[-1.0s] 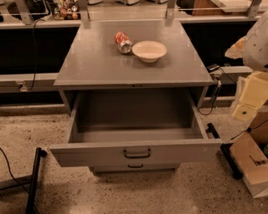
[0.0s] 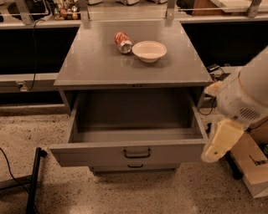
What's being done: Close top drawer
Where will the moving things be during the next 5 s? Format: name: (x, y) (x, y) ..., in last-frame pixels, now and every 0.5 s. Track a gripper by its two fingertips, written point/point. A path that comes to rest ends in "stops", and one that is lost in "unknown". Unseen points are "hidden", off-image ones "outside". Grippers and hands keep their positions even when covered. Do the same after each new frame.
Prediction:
gray drawer with black handle: (136, 127) (136, 127) (136, 127) (136, 127) (136, 127) (136, 127) (136, 127) (136, 127) (136, 127) (135, 123) (135, 117)
robot gripper with yellow fingers: (206, 91)/(206, 159) (194, 104)/(196, 169) (181, 123)/(183, 185) (175, 144)/(172, 196) (171, 160)/(168, 186) (166, 169)/(165, 175) (161, 168)/(161, 173) (156, 168)/(156, 172) (153, 168)/(153, 171) (149, 159)/(149, 162) (149, 148)/(149, 151)

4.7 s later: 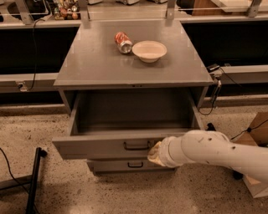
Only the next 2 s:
gray drawer with black handle: (135, 122) (135, 115) (134, 108) (134, 103) (134, 103)
robot gripper with yellow fingers: (148, 155)/(148, 159) (150, 144)/(150, 148) (152, 133)/(152, 136) (155, 126)/(155, 129) (157, 128)/(157, 131)

